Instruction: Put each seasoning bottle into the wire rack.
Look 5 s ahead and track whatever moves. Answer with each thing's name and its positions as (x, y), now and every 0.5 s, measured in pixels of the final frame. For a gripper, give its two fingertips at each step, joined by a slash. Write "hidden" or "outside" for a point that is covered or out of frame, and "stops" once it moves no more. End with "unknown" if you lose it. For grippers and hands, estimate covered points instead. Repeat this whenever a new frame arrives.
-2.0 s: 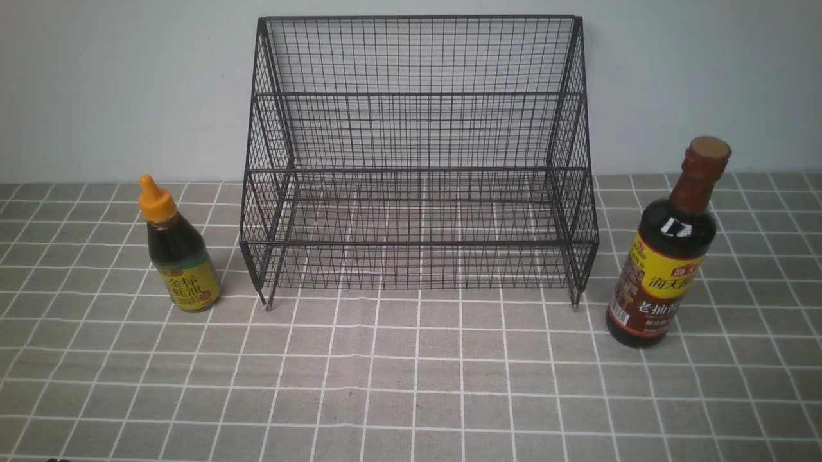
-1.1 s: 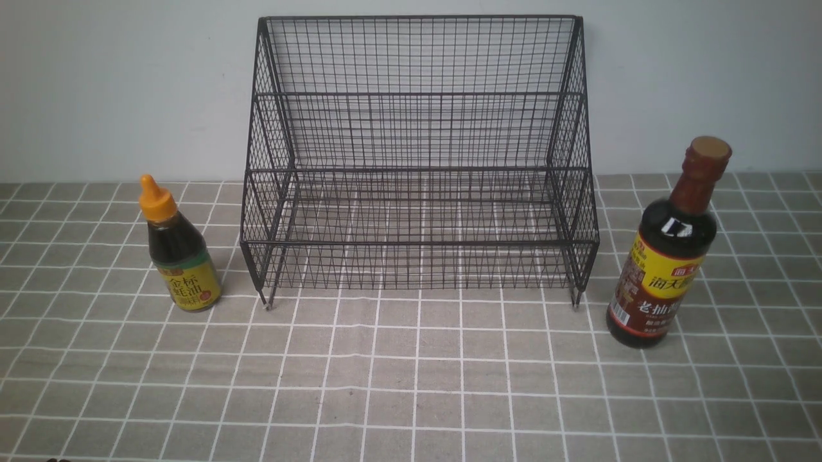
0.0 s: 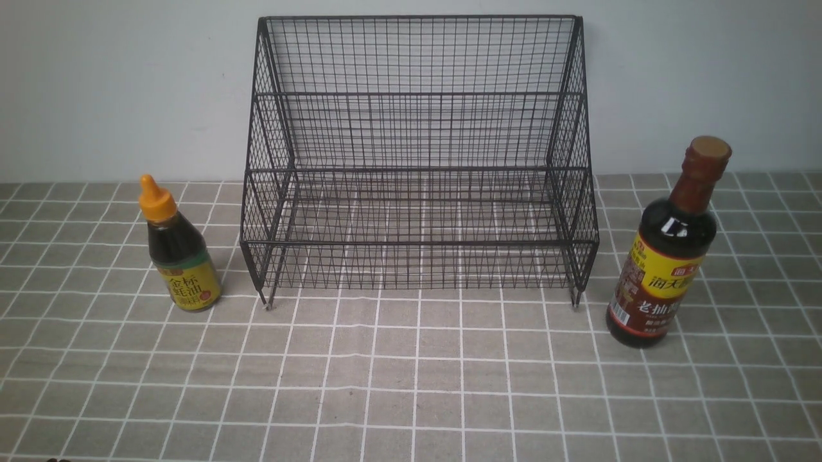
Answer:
tall dark soy sauce bottle: (667, 250) (667, 250) (668, 250) (670, 250) (688, 243) (676, 54) (597, 41) (550, 88) (539, 126) (531, 136) (529, 139)
robot's right gripper: outside (764, 137)/(786, 135) (678, 163)/(745, 155) (684, 207)/(715, 203) (704, 180)/(736, 175) outside outside (560, 20)/(588, 14) (537, 80)/(567, 73) outside outside

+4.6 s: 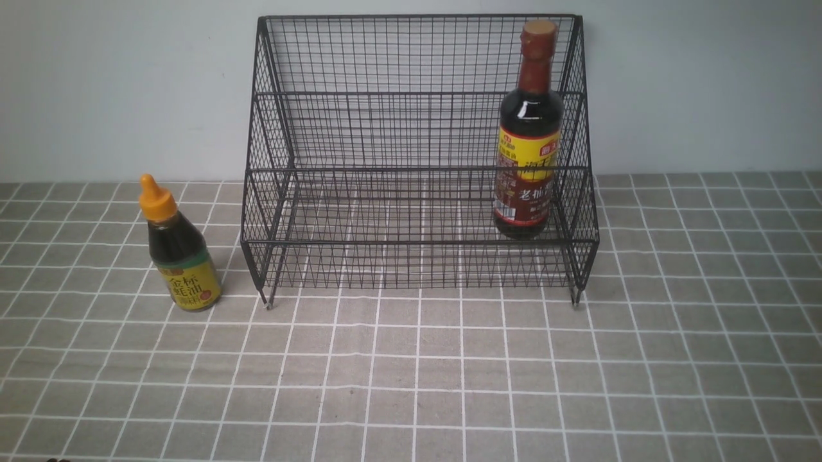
robot's left gripper: outside outside outside outside outside outside outside (14, 445)/(14, 445) outside (95, 281)/(95, 281) (82, 162)/(104, 164)

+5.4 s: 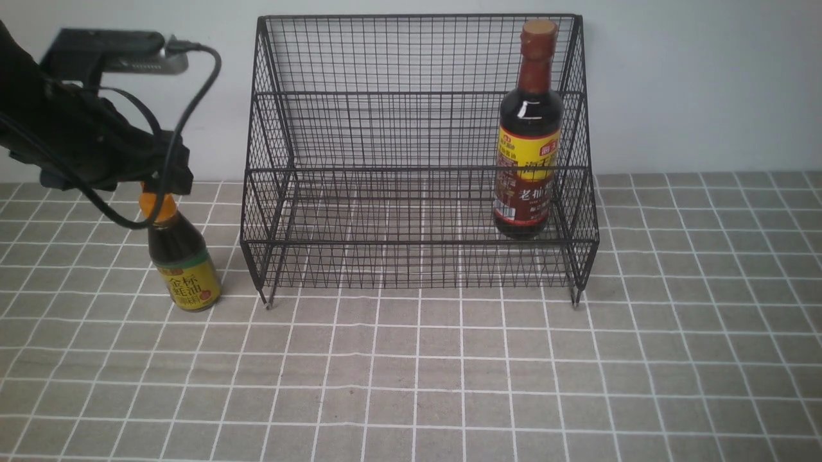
small sauce bottle with orange cap: (180, 250) (174, 252) (168, 205) (246, 150) (285, 192) (295, 217) stops
robot's left gripper: (95, 153)/(164, 159) (132, 191)/(162, 194) (53, 55)/(95, 63) (197, 23)/(235, 33) (251, 105)/(282, 112) (260, 150)/(290, 157) (233, 89)/(279, 98) outside outside outside outside

